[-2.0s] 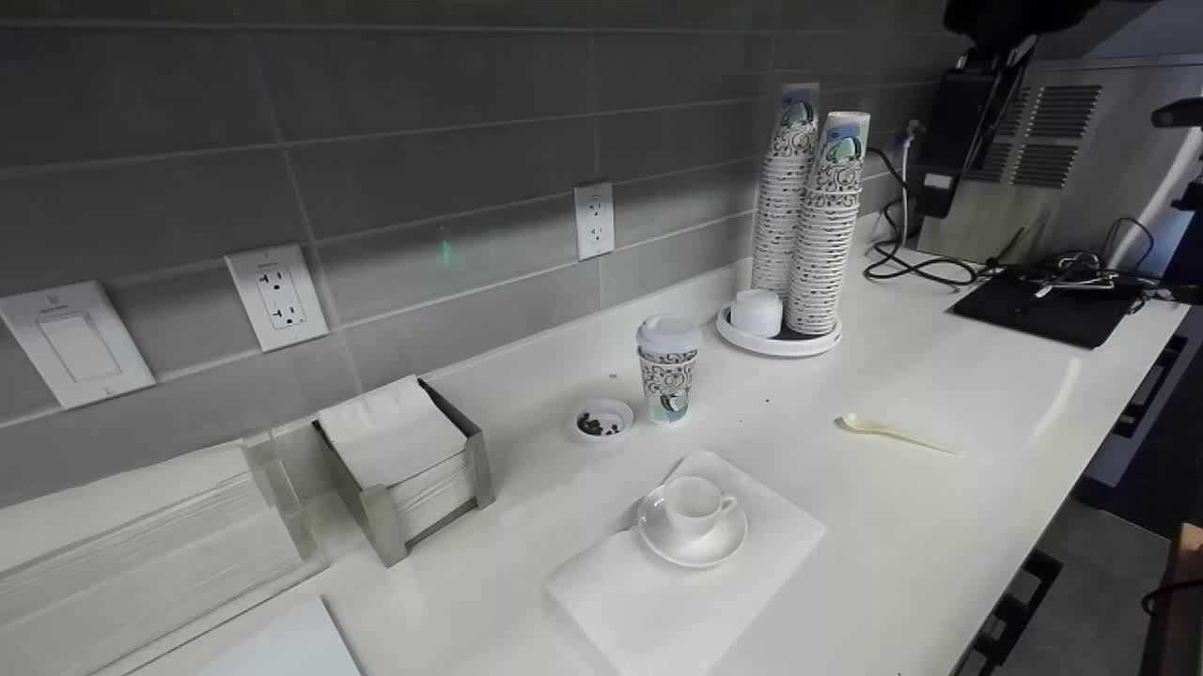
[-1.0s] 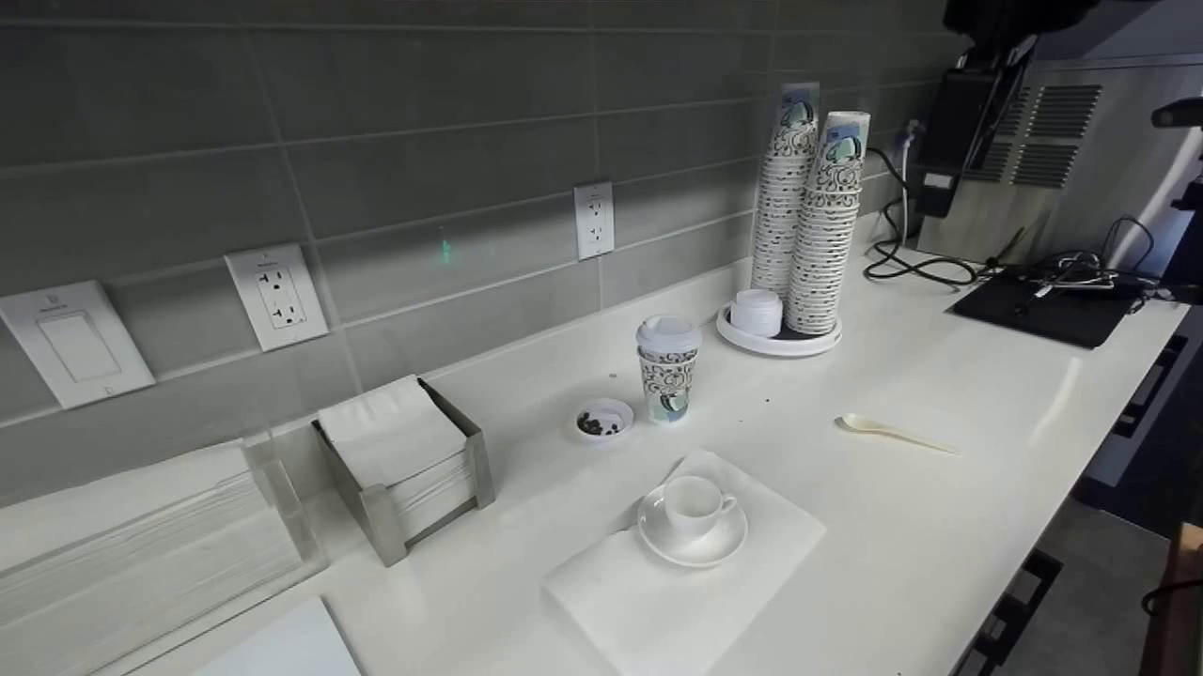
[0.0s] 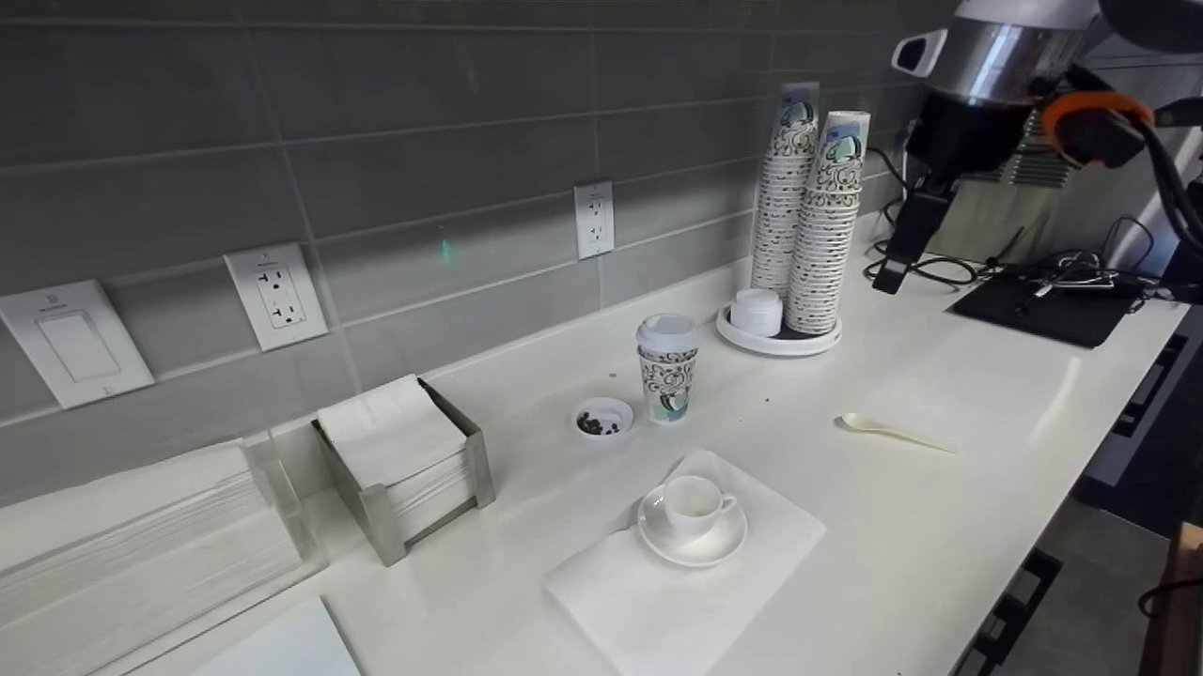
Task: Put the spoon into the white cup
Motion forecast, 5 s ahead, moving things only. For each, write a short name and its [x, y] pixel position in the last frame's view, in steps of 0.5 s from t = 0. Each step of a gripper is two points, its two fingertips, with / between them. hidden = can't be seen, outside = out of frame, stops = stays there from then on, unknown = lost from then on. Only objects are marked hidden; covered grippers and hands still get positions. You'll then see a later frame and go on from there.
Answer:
gripper: [900, 257]/[884, 289] [897, 319]/[879, 344] [901, 361]/[881, 384] [898, 359]/[879, 382] [897, 384]/[879, 410] [903, 405]/[886, 434] [909, 414]/[895, 442] [899, 427]/[892, 445] [893, 432]/[891, 440] [888, 424]/[887, 430] [840, 427]/[841, 434]

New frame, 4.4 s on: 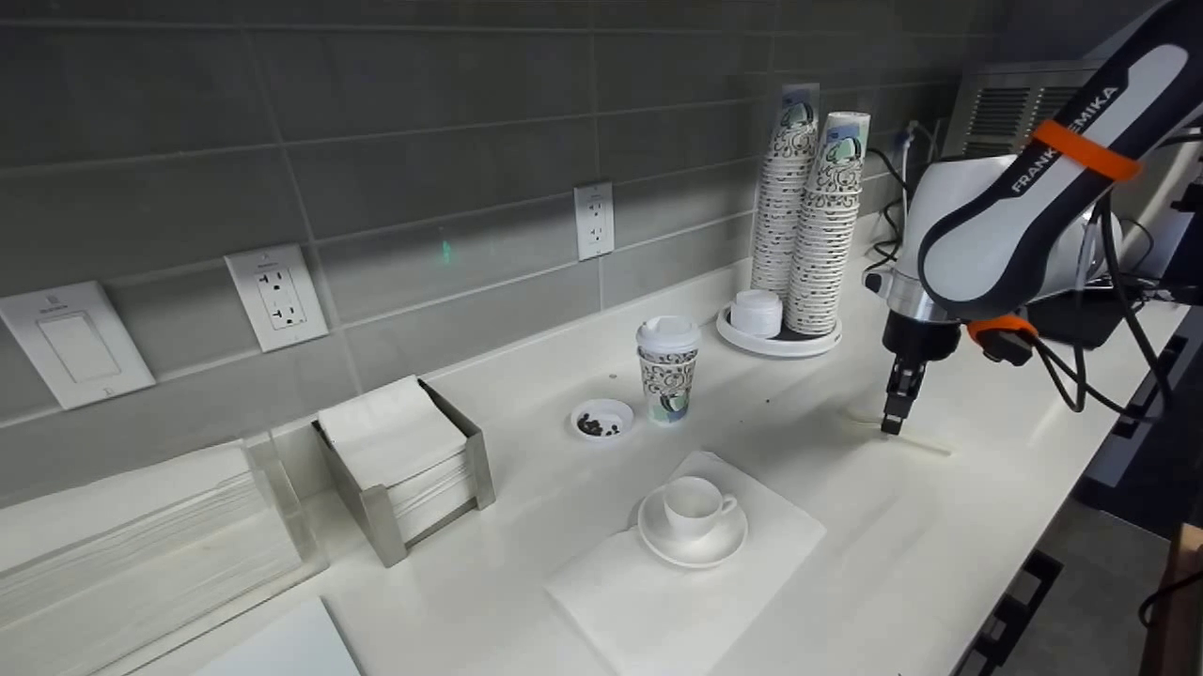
cream plastic spoon: [893, 432] [875, 432] [857, 432] [839, 438] [835, 443] [813, 449] [789, 457] [764, 466] [743, 475] [745, 489] [746, 499]
gripper: [893, 427]/[891, 433] [850, 425]/[851, 432] [828, 418]/[830, 427] [825, 438]/[828, 450] [821, 441]/[824, 453] [804, 448]/[807, 460] [771, 464]/[774, 476] [747, 474]/[750, 486] [739, 473]/[742, 485] [728, 455]/[738, 494] [723, 432]/[738, 489]

